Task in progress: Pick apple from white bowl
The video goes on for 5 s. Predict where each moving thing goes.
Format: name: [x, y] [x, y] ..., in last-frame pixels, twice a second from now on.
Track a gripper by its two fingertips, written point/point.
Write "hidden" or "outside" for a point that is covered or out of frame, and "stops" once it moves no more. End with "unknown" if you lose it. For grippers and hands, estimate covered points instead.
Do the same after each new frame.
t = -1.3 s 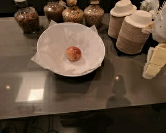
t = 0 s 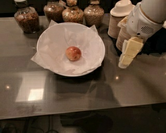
robot gripper: [122, 66]/[119, 25] [110, 62]/[108, 23] [107, 60]/[106, 22] [94, 55]/[94, 18] [84, 54]/[82, 19] [78, 54]/[78, 24] [78, 56]/[77, 28] [78, 59]/[78, 33] [78, 60]/[78, 36] [77, 60]/[77, 37] [76, 59]/[76, 39]

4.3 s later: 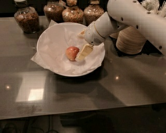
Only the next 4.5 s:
red apple: [73, 54] [73, 54] [73, 54] [73, 54] [73, 54] [73, 54] [73, 54] [74, 52] [77, 48] [83, 42]
robot gripper: [78, 60]/[78, 36] [76, 60]/[76, 38] [74, 59]/[75, 40] [72, 62]/[72, 43] [72, 62]/[72, 44] [72, 62]/[72, 45] [72, 61]/[72, 46] [73, 60]/[73, 45] [76, 56]/[75, 41] [82, 51]/[81, 36]

